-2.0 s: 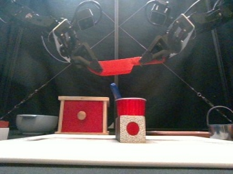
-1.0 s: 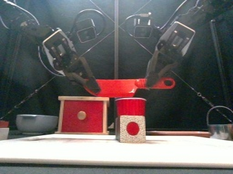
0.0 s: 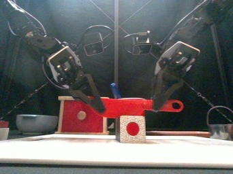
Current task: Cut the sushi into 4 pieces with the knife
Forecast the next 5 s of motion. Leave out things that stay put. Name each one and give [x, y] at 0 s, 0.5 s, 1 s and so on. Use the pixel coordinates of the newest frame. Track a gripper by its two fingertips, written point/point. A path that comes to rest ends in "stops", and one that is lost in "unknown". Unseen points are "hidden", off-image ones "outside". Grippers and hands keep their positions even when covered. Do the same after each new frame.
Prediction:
red plastic knife: [132, 107] [132, 107] [131, 107] [131, 106] [132, 106] [132, 105] [132, 112] [133, 122] [133, 127] [131, 127] [130, 117]
robot's left gripper: [92, 112]/[91, 111] [91, 114]/[90, 114] [88, 117]/[86, 117] [90, 111]/[88, 110] [89, 110]/[88, 110] [90, 109]/[88, 109] [87, 115]/[86, 115] [80, 140]/[78, 141] [80, 143]/[79, 143] [86, 135]/[85, 135] [92, 121]/[90, 122]
robot's right gripper: [152, 106]/[151, 107] [153, 107]/[152, 107] [153, 106]/[152, 107] [152, 105]/[151, 106] [152, 105]/[151, 105] [153, 103]/[152, 103] [153, 108]/[152, 108] [155, 124]/[154, 124] [154, 125]/[153, 125] [150, 124]/[150, 124] [149, 117]/[148, 118]

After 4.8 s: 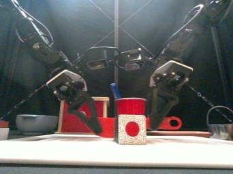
red plastic knife: [130, 126] [131, 101] [137, 94] [137, 104] [136, 104] [136, 104] [136, 104] [136, 104] [136, 104] [135, 111] [135, 122]
robot's left gripper: [88, 131]/[87, 132] [94, 102]/[92, 102] [91, 101]/[90, 100] [89, 111]/[87, 110] [86, 115]/[84, 114] [86, 114]/[84, 113] [85, 113]/[84, 112] [85, 114]/[83, 113] [83, 118]/[81, 117] [80, 126]/[79, 126] [83, 137]/[82, 137]
robot's right gripper: [149, 123]/[148, 123] [152, 99]/[151, 99] [159, 95]/[158, 96] [160, 104]/[160, 105] [159, 104]/[158, 104] [160, 104]/[159, 104] [160, 104]/[159, 104] [160, 104]/[159, 105] [159, 106]/[158, 106] [160, 113]/[159, 113] [160, 124]/[159, 124]

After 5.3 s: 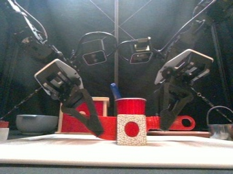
red plastic knife: [135, 126] [133, 122] [133, 110] [138, 103] [142, 102] [143, 102] [142, 101] [140, 103] [137, 113] [137, 125] [134, 124]
robot's left gripper: [86, 136]/[85, 136] [90, 127]/[88, 127] [90, 111]/[88, 111] [91, 101]/[89, 101] [88, 114]/[86, 113] [85, 115]/[84, 114] [84, 113]/[83, 113] [82, 116]/[80, 115] [72, 139]/[71, 139] [78, 142]/[77, 143] [84, 136]/[83, 136]
robot's right gripper: [156, 123]/[155, 124] [155, 120]/[154, 120] [157, 107]/[156, 107] [164, 94]/[163, 95] [169, 102]/[168, 102] [168, 100]/[166, 101] [166, 99]/[165, 99] [166, 104]/[165, 104] [167, 119]/[165, 119] [163, 123]/[162, 123] [157, 121]/[156, 121]

